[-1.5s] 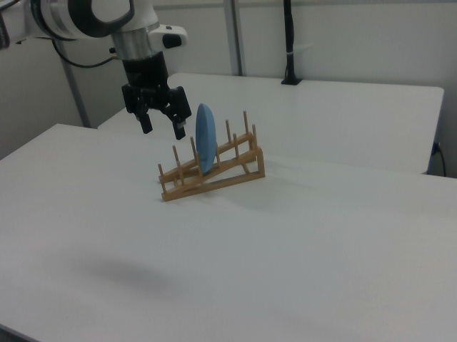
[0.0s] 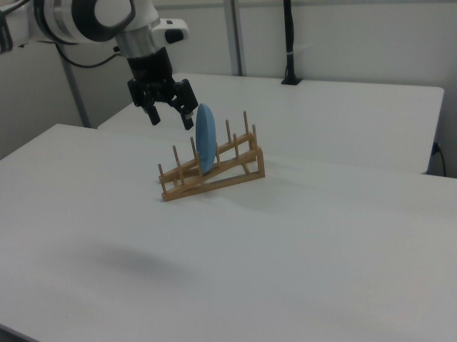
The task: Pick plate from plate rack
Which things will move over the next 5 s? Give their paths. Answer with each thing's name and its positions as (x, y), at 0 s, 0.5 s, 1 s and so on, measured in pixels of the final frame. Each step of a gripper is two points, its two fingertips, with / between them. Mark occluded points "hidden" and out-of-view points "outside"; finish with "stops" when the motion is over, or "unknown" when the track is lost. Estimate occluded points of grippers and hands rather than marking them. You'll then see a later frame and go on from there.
blue plate: (206, 138) (206, 138) (206, 138) (206, 138) (206, 139) (206, 139) (205, 134) (202, 127) (197, 120) (181, 130) (140, 177)
gripper: (189, 128)/(159, 124) (213, 117)/(183, 115) (223, 111)/(195, 110) (215, 123)/(193, 126) (216, 131)/(207, 133) (215, 133)/(209, 135) (214, 132)/(212, 132) (218, 117)/(216, 118) (221, 96)/(220, 96) (203, 121)/(201, 121) (165, 164)/(163, 164)

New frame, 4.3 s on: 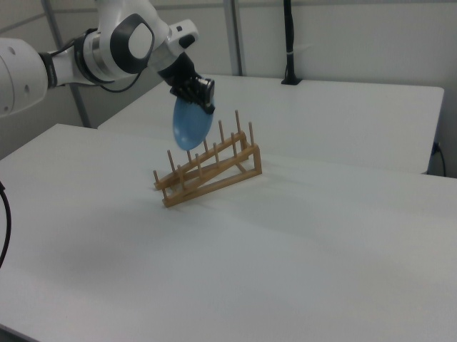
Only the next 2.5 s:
blue plate: (193, 115) (153, 162) (113, 208) (100, 241) (100, 249) (100, 250)
gripper: (213, 110)/(212, 110) (177, 149)/(175, 149) (144, 199)/(142, 199) (140, 235)/(138, 235) (149, 236)/(136, 236) (163, 192)/(130, 193)

